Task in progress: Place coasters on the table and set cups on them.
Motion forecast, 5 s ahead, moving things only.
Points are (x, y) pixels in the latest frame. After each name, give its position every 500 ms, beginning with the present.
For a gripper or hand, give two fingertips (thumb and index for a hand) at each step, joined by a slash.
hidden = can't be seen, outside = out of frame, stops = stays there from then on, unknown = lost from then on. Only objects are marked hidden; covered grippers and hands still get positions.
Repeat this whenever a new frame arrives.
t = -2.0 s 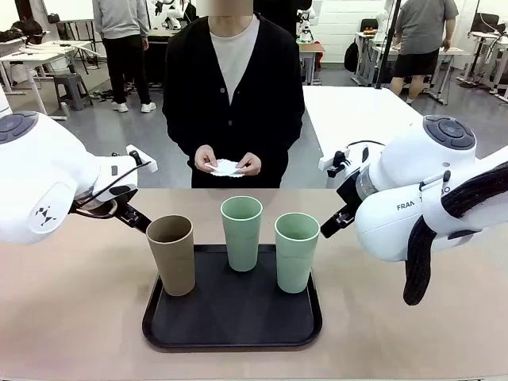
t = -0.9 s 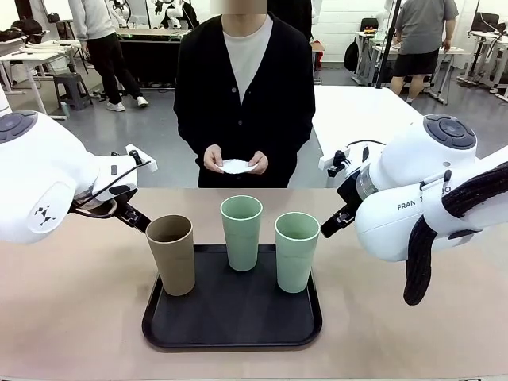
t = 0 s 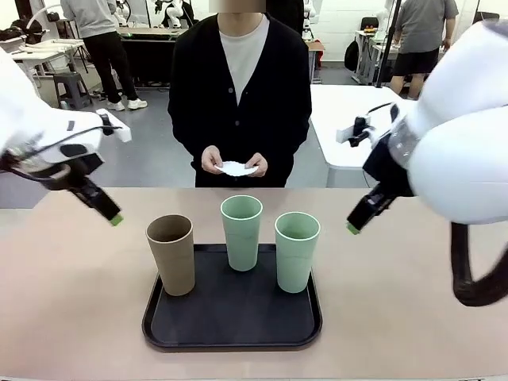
white scalloped coaster: (234, 168) (231, 169) (230, 167) (230, 167) (230, 167) (190, 181) (151, 194) (111, 207) (101, 224) stops
white scalloped coaster: (238, 169) (235, 170) (233, 168) (234, 168) (234, 168) (236, 167) (238, 167) (240, 166) (240, 166) (228, 168) (223, 169)
white scalloped coaster: (236, 169) (233, 170) (232, 168) (232, 168) (233, 168) (235, 167) (237, 166) (239, 165) (239, 166) (227, 168) (221, 168)
hand on the left: (221, 166)/(221, 173) (219, 167)/(220, 174) (218, 166)/(219, 173) (218, 167)/(219, 173) (218, 167)/(219, 174) (180, 178)/(177, 182) (142, 189)/(134, 190) (104, 200)/(92, 198) (120, 208)/(106, 209) (209, 163)/(208, 176) (214, 168)/(215, 175)
hand on the right: (246, 166)/(248, 175) (243, 167)/(246, 175) (241, 167)/(243, 173) (241, 167)/(243, 174) (241, 167)/(242, 173) (243, 166)/(242, 173) (244, 166)/(242, 172) (246, 165)/(242, 171) (245, 165)/(242, 172) (234, 166)/(231, 173) (228, 167)/(225, 174)
robot's left gripper: (116, 225)/(89, 203) (78, 234)/(53, 208) (62, 204)/(46, 199) (24, 170)/(33, 199) (3, 170)/(10, 204) (5, 177)/(8, 210) (5, 177)/(8, 210) (5, 177)/(8, 210) (5, 177)/(8, 210) (5, 177)/(8, 210) (10, 173)/(9, 194)
robot's right gripper: (383, 207)/(353, 230) (417, 212)/(384, 237) (439, 205)/(417, 199) (486, 201)/(496, 160) (502, 215)/outside (506, 216)/outside stops

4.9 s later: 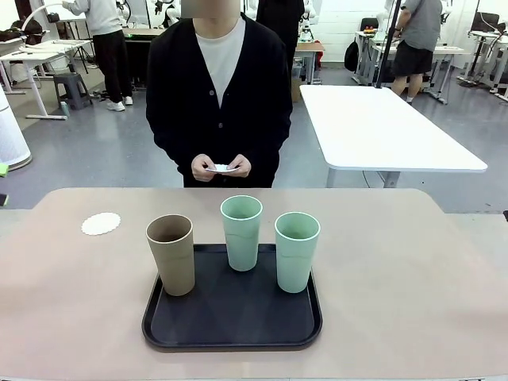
white scalloped coaster: (223, 169) (221, 169) (222, 170) (232, 171) (238, 170) (239, 169) (240, 169) (239, 167) stops
white scalloped coaster: (221, 168) (219, 169) (221, 170) (230, 171) (237, 169) (238, 169) (239, 168) stops
hand on the left: (214, 168)/(215, 175) (213, 169)/(213, 175) (214, 170)/(214, 176) (225, 170)/(224, 176) (229, 168)/(228, 175) (229, 168)/(229, 174) stops
hand on the right: (229, 167)/(225, 174) (227, 167)/(224, 175) (228, 168)/(225, 175) (238, 169)/(237, 175) (243, 168)/(244, 176) (247, 168)/(246, 175) (251, 168)/(248, 174) (249, 166)/(247, 172) stops
robot's left gripper: (7, 175)/(8, 203) (49, 167)/(41, 161) (75, 210)/(75, 187) (78, 217)/(81, 192) (80, 213)/(88, 185) (122, 211)/(131, 176) (110, 244)/(127, 212) (120, 253)/(139, 222) (119, 255)/(137, 224) (123, 253)/(141, 223) (135, 262)/(152, 233)

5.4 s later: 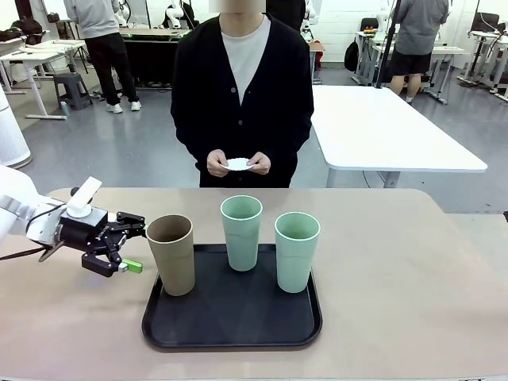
brown cup: (172, 254) (172, 254) (172, 254) (175, 255) (175, 254) (172, 247) (157, 226) (124, 182) (113, 168) (82, 166) (73, 167)
robot's left gripper: (143, 270)/(160, 240) (151, 268)/(168, 238) (159, 269)/(176, 240) (165, 274)/(184, 245) (177, 280)/(196, 251) (182, 278)/(198, 253) (161, 244)/(176, 221) (124, 188)/(137, 168) (124, 190)/(137, 170) (94, 188)/(106, 170) (68, 181)/(82, 164)

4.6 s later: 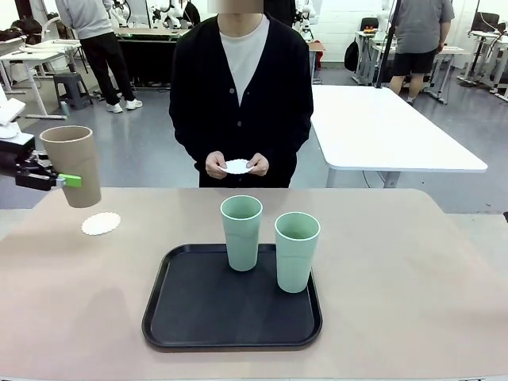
brown cup: (74, 165) (72, 167) (71, 170) (72, 174) (83, 184) (85, 186) (88, 190) (90, 194) (89, 196) stops
robot's left gripper: (86, 185)/(97, 168) (68, 181)/(82, 165) (68, 182)/(82, 166) (82, 191)/(94, 175) (89, 199)/(100, 184) (91, 203)/(103, 187) (94, 205)/(105, 189) (96, 209)/(107, 194) (96, 211)/(107, 195) (96, 214)/(108, 197) (93, 217)/(107, 199)

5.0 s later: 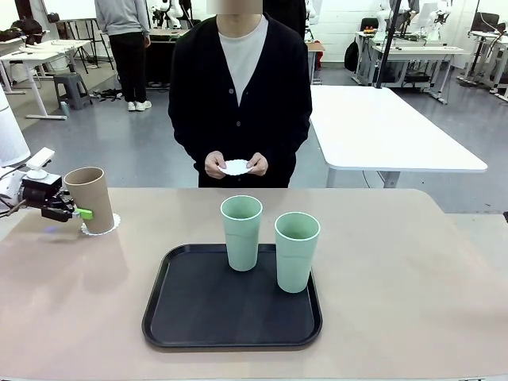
robot's left gripper: (93, 217)/(107, 199) (89, 219)/(104, 201) (83, 222)/(99, 203) (74, 221)/(89, 202) (43, 217)/(57, 199) (13, 202)/(25, 186) outside (4, 182)/(5, 166) (3, 182)/(4, 166) (20, 194)/outside (7, 188)/(4, 207)

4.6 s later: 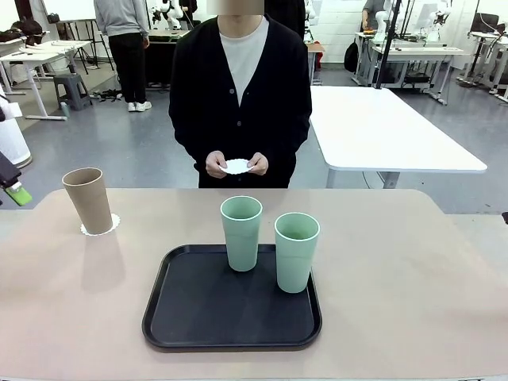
white scalloped coaster: (237, 167) (237, 166) (237, 166) (237, 166) (237, 167) (247, 166) (258, 166) (354, 195) (376, 221) stops
white scalloped coaster: (235, 166) (235, 165) (235, 165) (235, 166) (234, 166) (234, 164) (233, 162) (233, 160) (229, 160) (227, 160) (223, 160)
hand on the left: (225, 167)/(226, 173) (225, 166)/(226, 173) (225, 166)/(226, 172) (225, 166)/(225, 173) (225, 167)/(225, 173) (225, 165)/(227, 171) (225, 163)/(229, 168) (223, 160)/(228, 165) (220, 161)/(225, 167) stops
hand on the right: (248, 164)/(248, 171) (248, 164)/(248, 171) (248, 164)/(248, 171) (247, 164)/(247, 171) (247, 165)/(247, 171) (256, 164)/(255, 171) (266, 164)/(263, 170) (356, 190)/(367, 190) (375, 210)/(390, 211) (296, 183)/(299, 186) (231, 160)/(226, 165)
robot's left gripper: (24, 202)/outside outside outside outside stops

